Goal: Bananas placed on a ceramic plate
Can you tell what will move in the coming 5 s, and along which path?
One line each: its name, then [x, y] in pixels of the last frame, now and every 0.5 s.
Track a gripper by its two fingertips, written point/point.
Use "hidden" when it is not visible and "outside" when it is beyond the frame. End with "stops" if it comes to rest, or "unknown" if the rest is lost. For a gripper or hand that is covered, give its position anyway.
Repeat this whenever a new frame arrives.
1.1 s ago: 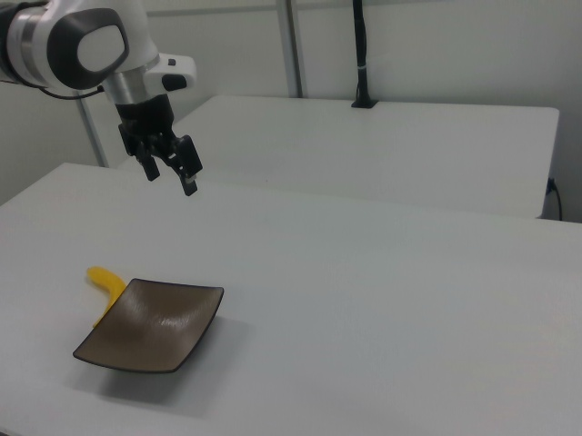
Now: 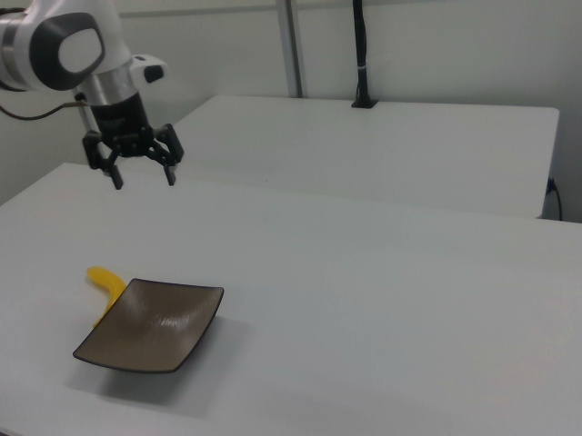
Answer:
yellow banana: [114, 292] [114, 292] [114, 292] [114, 292] [114, 292] [114, 292] [111, 294] [107, 296] [103, 298] [101, 285] [100, 264]
gripper: [171, 184]/[123, 189] [128, 196]/[79, 207] [117, 219]/[68, 230] [133, 249]/[87, 260] [125, 267]/[81, 276] [124, 276]/[82, 286] [124, 282]/[86, 293] [123, 286]/[94, 295] [117, 289]/[101, 294] [117, 287]/[103, 291] [118, 262]/[104, 266]

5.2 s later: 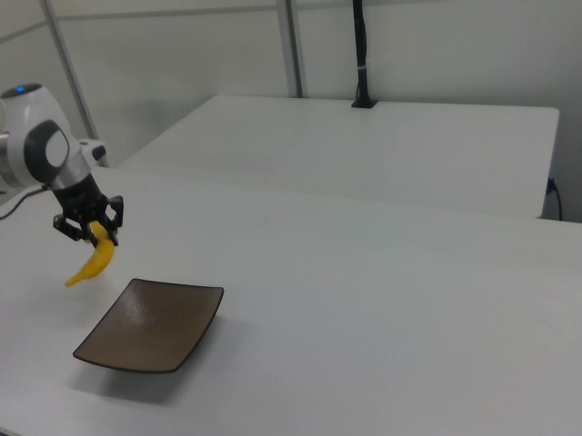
yellow banana: [100, 256] [100, 248] [101, 239] [118, 260] [135, 282] [151, 302] [156, 313] [160, 323] [165, 332] stops
gripper: [116, 246]/[102, 251] [112, 232]/[97, 237] [126, 227]/[109, 231] [158, 244]/[142, 244] [161, 281]/[146, 279] [172, 304]/[159, 301] [177, 321]/[166, 316] [182, 331]/[163, 322] [184, 306]/[153, 293] [173, 224]/[141, 214] [165, 185]/[132, 174]

